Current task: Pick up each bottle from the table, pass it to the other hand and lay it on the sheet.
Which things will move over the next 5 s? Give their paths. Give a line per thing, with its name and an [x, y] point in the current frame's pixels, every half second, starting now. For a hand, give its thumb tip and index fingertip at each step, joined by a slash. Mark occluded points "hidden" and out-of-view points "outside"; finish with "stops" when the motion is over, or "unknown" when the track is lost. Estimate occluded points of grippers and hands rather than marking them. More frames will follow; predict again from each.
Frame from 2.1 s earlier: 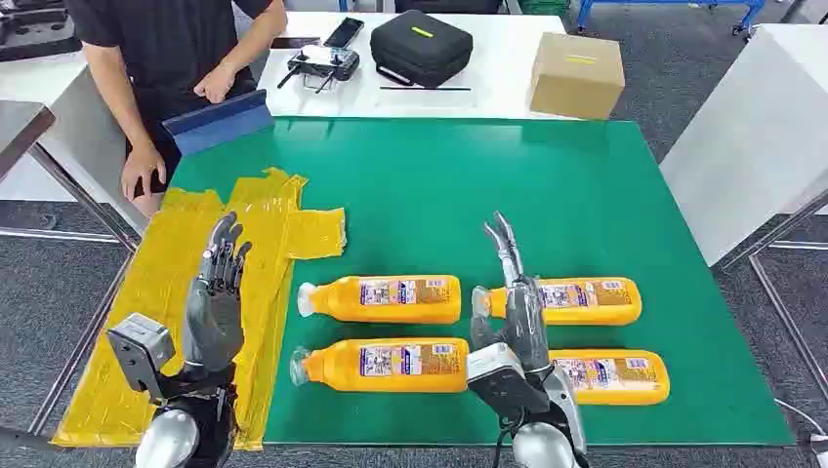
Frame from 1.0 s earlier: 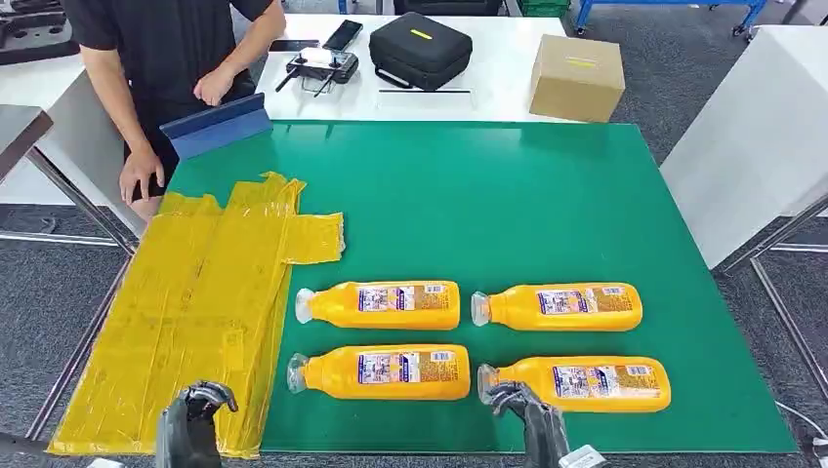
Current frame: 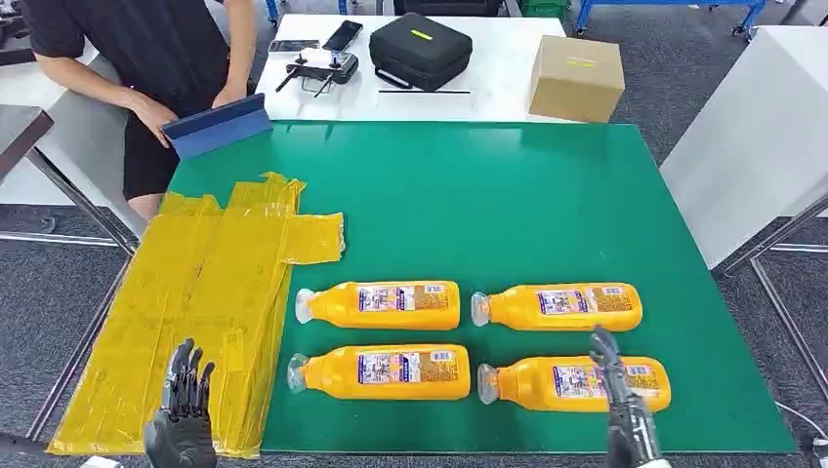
orange bottle: [577, 384] [577, 384] [577, 384] [577, 384] [577, 384] [577, 384] [578, 384] [584, 386] [591, 381] [593, 376] [592, 374]
left robot hand: [160, 414]/[189, 340] [155, 415]/[183, 340] [150, 416]/[178, 341] [143, 419]/[169, 343] [127, 428]/[151, 349] [125, 428]/[151, 348] [130, 422]/[157, 344] [133, 413]/[162, 335] [124, 415]/[155, 335] [110, 418]/[143, 335] [99, 419]/[133, 334]
right robot hand: [595, 446]/[591, 353] [625, 453]/[627, 361] [655, 460]/[662, 369] [679, 459]/[688, 369] [673, 430]/[665, 345] [640, 424]/[613, 341] [624, 432]/[596, 352] [626, 432]/[603, 359] [629, 422]/[613, 354] [628, 416]/[617, 346] [626, 414]/[620, 347]
human hand on the left: [179, 122]/[169, 145] [179, 120]/[169, 139] [179, 118]/[169, 134] [179, 119]/[171, 133] [182, 116]/[185, 137] [210, 72]/[225, 88] [220, 85]/[233, 99] [206, 94]/[215, 109] [200, 99]/[206, 113] stops
human hand on the right: [213, 103]/[222, 114] [220, 103]/[229, 114] [227, 103]/[236, 114] [231, 104]/[241, 114] [226, 104]/[240, 114] [237, 103]/[246, 112] [239, 101]/[248, 111] [237, 103]/[246, 112] stops

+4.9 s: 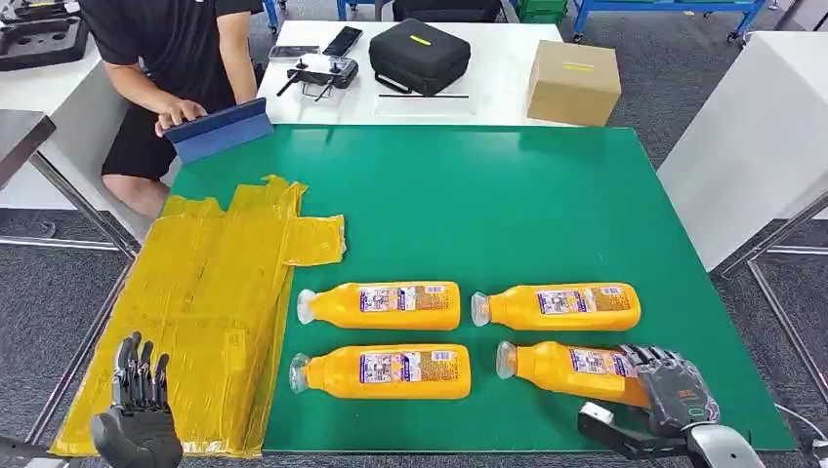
orange bottle: [593, 374] [589, 374] [649, 389] [683, 293] [433, 230] [358, 224] [309, 267] [291, 285] [276, 275] [272, 269] [270, 265]
left robot hand: [100, 419]/[135, 334] [94, 418]/[128, 334] [123, 414]/[140, 340] [220, 383]/[188, 319] [298, 350]/[260, 273] [301, 335]/[264, 261] [296, 325]/[257, 254] [292, 312]/[255, 244] [290, 287]/[251, 223] [288, 276]/[254, 220] [285, 269]/[259, 222]
right robot hand: [626, 415]/[621, 346] [624, 412]/[616, 348] [683, 436]/[668, 349] [698, 345]/[716, 264] [462, 278]/[468, 216] [397, 274]/[403, 208] [356, 311]/[355, 246] [342, 330]/[339, 272] [322, 312]/[323, 264] [315, 304]/[318, 258] [310, 297]/[317, 252]
human hand on the left: [194, 107]/[202, 119] [198, 62]/[211, 72] outside outside outside outside [180, 94]/[179, 109] [175, 93]/[172, 105] [167, 96]/[163, 108] [169, 100]/[170, 112] [173, 105]/[180, 116]

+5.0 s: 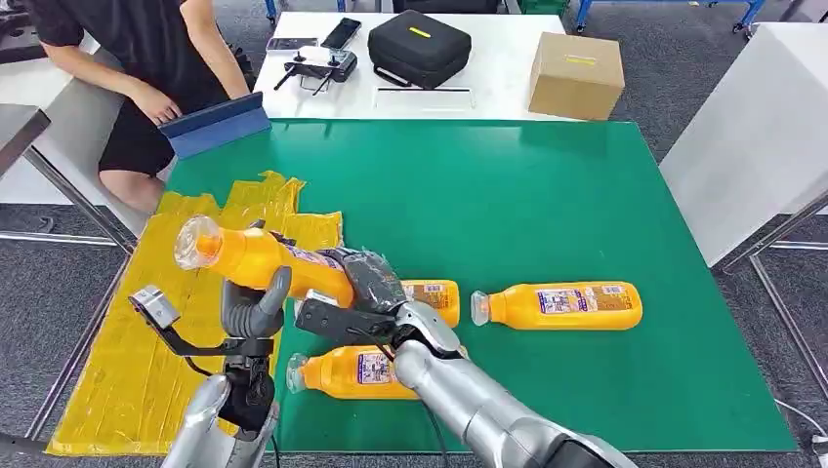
orange bottle: [270, 265] [263, 269] [259, 279] [247, 284] [214, 235] [203, 176] [214, 186] [233, 244] [248, 248] [246, 257] [246, 257]
left robot hand: [285, 269]/[259, 222] [277, 273]/[254, 226] [270, 281]/[247, 235] [258, 288]/[228, 242] [247, 247]/[191, 211] [237, 192]/[190, 151] [247, 206]/[227, 158] [265, 269]/[277, 224] [272, 271]/[273, 207] [259, 220]/[248, 168] [103, 228]/[124, 160]
right robot hand: [310, 297]/[317, 252] [304, 300]/[313, 255] [305, 301]/[315, 246] [336, 291]/[350, 206] [384, 327]/[382, 229] [399, 334]/[394, 232] [403, 337]/[395, 239] [405, 346]/[395, 256] [415, 368]/[404, 282] [422, 366]/[418, 278] [484, 341]/[495, 253]

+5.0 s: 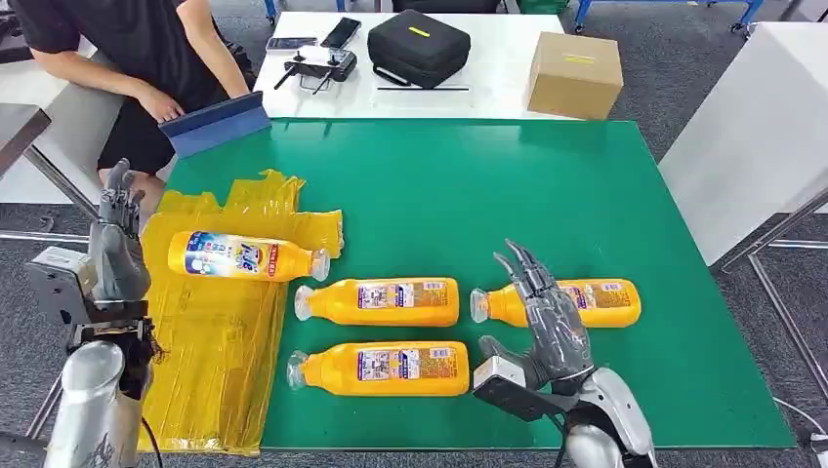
smartphone: [343, 34] [343, 34] [343, 34] [343, 34] [343, 34] [343, 34] [329, 12] [226, 53] [176, 91] [168, 109] [176, 113]
left robot hand: [103, 228]/[124, 160] [31, 365]/[62, 274] [0, 411]/[32, 314] [0, 411]/[30, 312] [0, 407]/[34, 307] [0, 408]/[34, 308] [2, 406]/[37, 309] [1, 418]/[32, 319] [0, 425]/[29, 322] [0, 428]/[27, 322] [0, 433]/[24, 322]
right robot hand: [484, 341]/[495, 253] [569, 366]/[600, 282] [589, 397]/[618, 312] [603, 369]/[612, 289] [597, 351]/[599, 279] [593, 347]/[589, 277] [584, 338]/[580, 268] [579, 333]/[574, 265] [578, 331]/[573, 266] [578, 330]/[575, 272] [578, 329]/[576, 275]
human hand on the left: [175, 103]/[182, 115] [175, 101]/[184, 114] [176, 102]/[184, 115] [177, 112]/[176, 130] [180, 115]/[174, 136] [179, 115]/[172, 138] [180, 112]/[179, 129] [178, 83]/[191, 101] [164, 83]/[166, 106] [165, 91]/[158, 116] [169, 99]/[164, 121]
human hand on the right: [230, 103]/[242, 114] [229, 103]/[241, 114] [233, 103]/[245, 112] [234, 102]/[245, 111] [250, 84]/[267, 92] [317, 39]/[341, 47] [316, 16]/[340, 23] [214, 42]/[233, 69] [176, 73]/[189, 96] [204, 97]/[212, 110] [229, 105]/[238, 115]

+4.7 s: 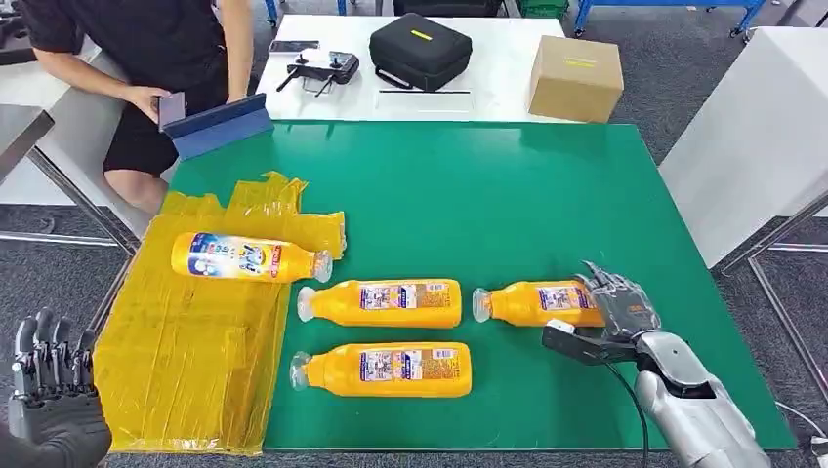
orange bottle: [559, 304] [558, 301] [558, 298] [573, 299] [610, 274] [534, 220] [423, 177] [299, 210] [224, 254] [203, 264] [189, 302]
smartphone: [172, 111] [178, 114] [182, 116] [183, 112] [179, 106] [173, 100] [171, 96] [191, 97] [246, 72] [271, 81] [274, 80]
left robot hand: [0, 429]/[26, 322] [0, 435]/[22, 323] [0, 440]/[19, 323] [0, 445]/[25, 325] [0, 449]/[19, 329] [30, 410]/[64, 304] [71, 363]/[122, 273] [132, 329]/[167, 252] [200, 313]/[173, 256] [211, 327]/[150, 270] [175, 339]/[108, 286]
right robot hand: [578, 330]/[576, 275] [578, 328]/[576, 275] [577, 327]/[577, 274] [602, 333]/[597, 273] [660, 315]/[646, 243] [567, 267]/[570, 195] [438, 231]/[459, 163] [337, 267]/[349, 204] [287, 299]/[284, 242] [265, 305]/[269, 249] [252, 331]/[259, 274]
human hand on the left: [169, 93]/[162, 119] [169, 102]/[166, 123] [169, 110]/[169, 125] [172, 106]/[172, 120] [166, 102]/[170, 117] [164, 94]/[175, 110] [166, 87]/[180, 105] [177, 82]/[184, 108] [181, 78]/[193, 101] [191, 90]/[198, 104] [187, 95]/[197, 106]
human hand on the right: [226, 105]/[234, 115] [231, 105]/[240, 114] [234, 105]/[245, 114] [236, 102]/[247, 111] [236, 101]/[246, 110] [233, 101]/[243, 111] [218, 98]/[231, 110] [182, 79]/[210, 100] [232, 72]/[262, 73] [250, 81]/[272, 78] [235, 89]/[251, 88]

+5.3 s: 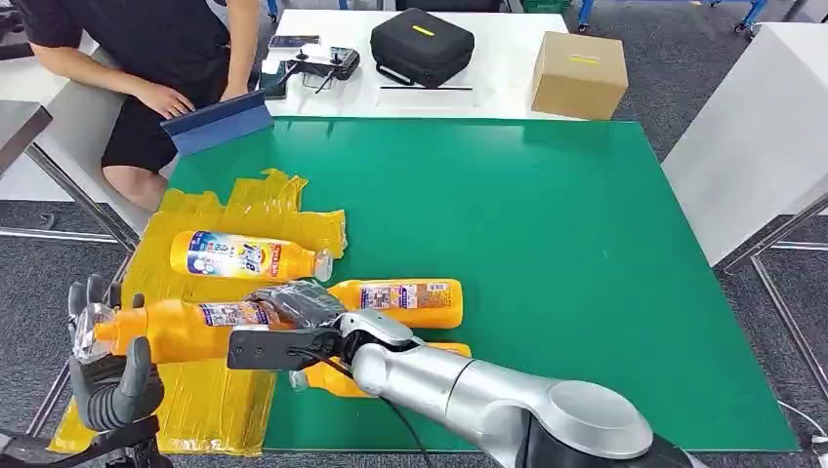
orange bottle: [188, 330] [177, 321] [167, 313] [161, 315] [161, 320] [163, 321] [168, 314] [182, 300] [204, 275] [190, 281] [123, 252]
left robot hand: [140, 340]/[78, 284] [135, 340]/[79, 283] [152, 337]/[100, 279] [167, 333]/[122, 272] [174, 329]/[138, 269] [182, 323]/[155, 270] [189, 315]/[166, 273] [207, 300]/[185, 259] [211, 277]/[185, 233] [206, 280]/[171, 237] [172, 253]/[114, 209]
right robot hand: [252, 353]/[251, 295] [241, 346]/[240, 284] [233, 339]/[232, 275] [227, 342]/[227, 277] [227, 347]/[227, 283] [230, 349]/[229, 287] [233, 348]/[237, 286] [238, 339]/[233, 270] [277, 304]/[278, 213] [372, 251]/[380, 169] [486, 288]/[499, 195]
human hand on the left: [185, 97]/[195, 110] [180, 99]/[190, 111] [182, 97]/[192, 109] [203, 77]/[215, 91] [211, 69]/[223, 83] [206, 78]/[215, 88] [169, 118]/[168, 141] [162, 123]/[166, 147] stops

